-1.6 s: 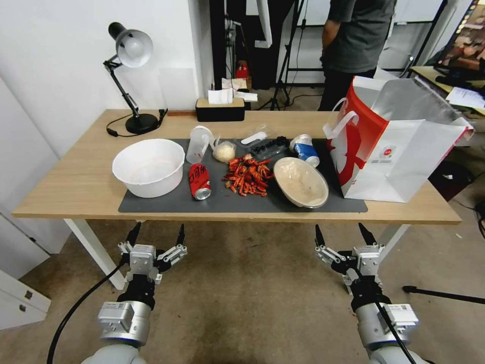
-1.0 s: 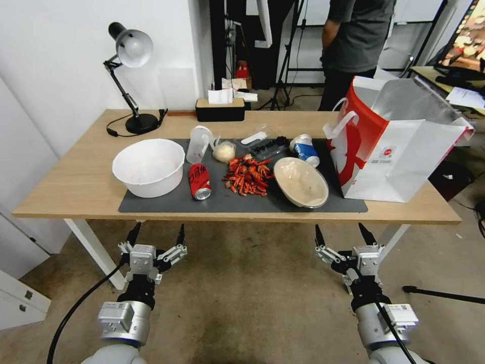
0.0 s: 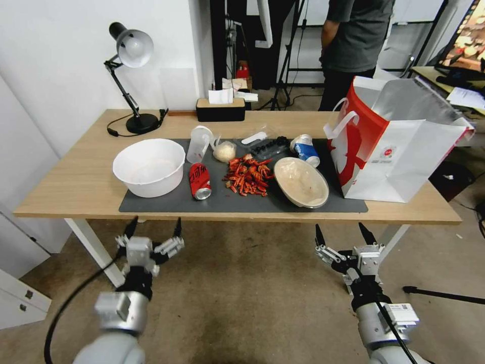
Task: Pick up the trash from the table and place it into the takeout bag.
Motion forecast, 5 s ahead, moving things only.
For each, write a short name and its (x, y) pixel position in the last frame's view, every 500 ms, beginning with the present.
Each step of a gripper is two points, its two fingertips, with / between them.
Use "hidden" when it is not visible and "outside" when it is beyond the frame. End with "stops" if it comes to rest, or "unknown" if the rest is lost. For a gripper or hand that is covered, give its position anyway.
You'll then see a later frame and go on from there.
robot's left gripper: (140, 221)/(182, 223) (122, 189)/(162, 188) (126, 199)/(166, 199) (126, 206)/(165, 207) (126, 209)/(165, 209) (124, 211)/(163, 211) (122, 215)/(163, 216) (120, 219)/(161, 219) (120, 220)/(161, 219) (119, 219)/(160, 218) (115, 217)/(156, 215)
robot's right gripper: (360, 223)/(318, 224) (369, 206)/(331, 207) (383, 195)/(345, 193) (373, 207)/(338, 204) (366, 209)/(331, 207) (362, 205)/(328, 200) (354, 188)/(332, 170) (332, 197)/(307, 181) (324, 197)/(301, 181) (315, 199)/(296, 186) (311, 197)/(305, 192)

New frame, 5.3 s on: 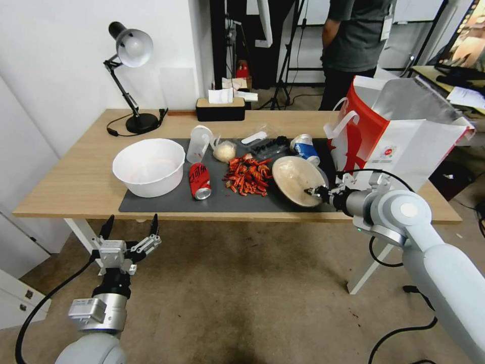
beige oval takeout bowl: (300, 181) (323, 98) hidden hidden hidden hidden hidden hidden hidden hidden hidden
robot's left gripper: (114, 215)/(156, 214) (113, 215)/(155, 213) (116, 216)/(158, 215) (116, 215)/(157, 213) (117, 216)/(158, 215) (116, 214)/(158, 213) (116, 215)/(157, 214) (121, 221)/(160, 222) stops
robot's right gripper: (309, 189)/(308, 187) (340, 104)/(339, 103) (456, 57)/(453, 56) (449, 73)/(437, 71) (453, 83)/(416, 79) (429, 69)/(389, 63) (371, 142)/(335, 148) (366, 213)/(331, 216) (357, 224)/(324, 224) (356, 228)/(322, 227) (339, 189)/(305, 190)

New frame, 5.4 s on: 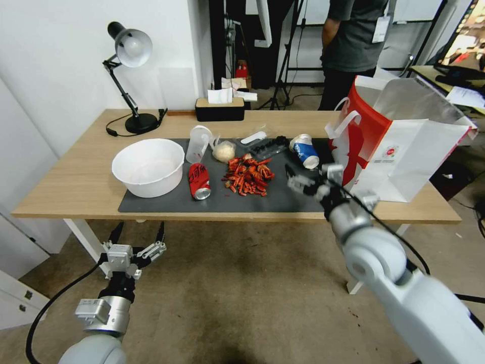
blue drink can: (306, 152) (306, 152) (306, 152) (306, 152) (306, 152) (305, 152) (305, 151) (309, 149) (313, 147) (315, 141) (309, 127)
small clear plastic food container: (301, 143) (301, 143) (301, 143) (301, 143) (301, 143) (301, 143) (302, 143) (305, 140) (308, 137) (310, 130) (304, 112)
robot's right gripper: (320, 161)/(287, 164) (323, 150)/(292, 149) (317, 141)/(288, 140) (318, 142)/(290, 142) (315, 141)/(287, 143) (318, 143)/(291, 145) (319, 148)/(291, 150) (317, 152)/(294, 154) (313, 152)/(301, 153) (326, 138)/(313, 138) (314, 128)/(301, 129)

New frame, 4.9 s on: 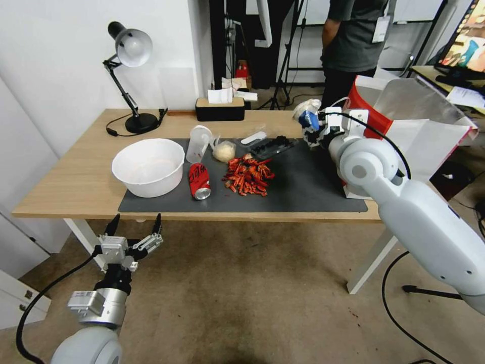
blue drink can: (312, 124) (296, 136) (339, 49) (417, 11) (414, 26) (412, 35) (413, 43) (414, 55) (402, 88) hidden hidden
small clear plastic food container: (307, 109) (291, 122) (336, 26) hidden (409, 6) (411, 15) (414, 24) (419, 29) hidden hidden hidden
robot's right gripper: (318, 125)/(305, 125) (300, 135)/(287, 136) (344, 48)/(328, 48) (429, 0)/outside (426, 23)/(407, 21) (419, 35)/(401, 33) (424, 42)/(406, 41) (434, 50)/(411, 47) (444, 54)/(399, 49) (437, 58)/(392, 53) (432, 60)/(388, 55)

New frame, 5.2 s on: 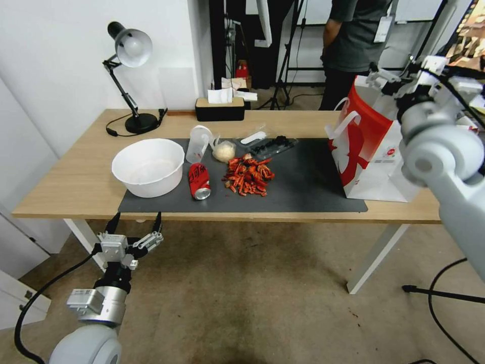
robot's left gripper: (121, 213)/(160, 213) (119, 211)/(158, 211) (117, 209)/(156, 208) (118, 212)/(157, 211) (120, 214)/(159, 214) (121, 216)/(159, 216) (121, 217)/(160, 217) (121, 217)/(160, 216) (125, 204)/(163, 204) (152, 173)/(186, 172) (168, 160)/(202, 165)
robot's right gripper: (424, 63)/(380, 57) (362, 117)/(325, 115) (355, 190)/(317, 188) (365, 229)/(326, 222) (363, 236)/(325, 229) (363, 237)/(324, 229) (362, 235)/(324, 228) (361, 227)/(323, 222) (358, 224)/(320, 220) (353, 219)/(316, 217) (348, 214)/(311, 213)

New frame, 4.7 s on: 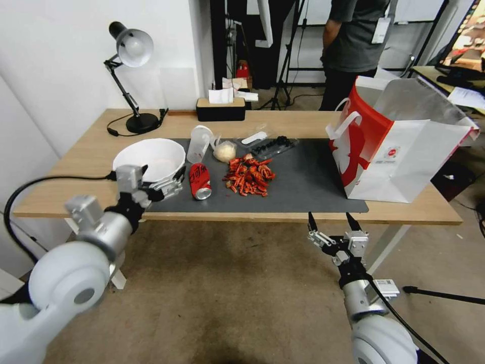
red cola can: (200, 181) (200, 181) (200, 181) (200, 181) (202, 181) (206, 171) (211, 160) (293, 94) (395, 14) (432, 80) (417, 96)
robot's left gripper: (150, 166)/(186, 167) (180, 163)/(213, 171) (194, 161)/(225, 171) (201, 172)/(230, 180) (193, 174)/(222, 182) (196, 183)/(210, 186) (203, 172)/(213, 174) (272, 82)/(284, 82) (386, 32)/(403, 33) (414, 83)/(425, 91) (401, 104)/(410, 113)

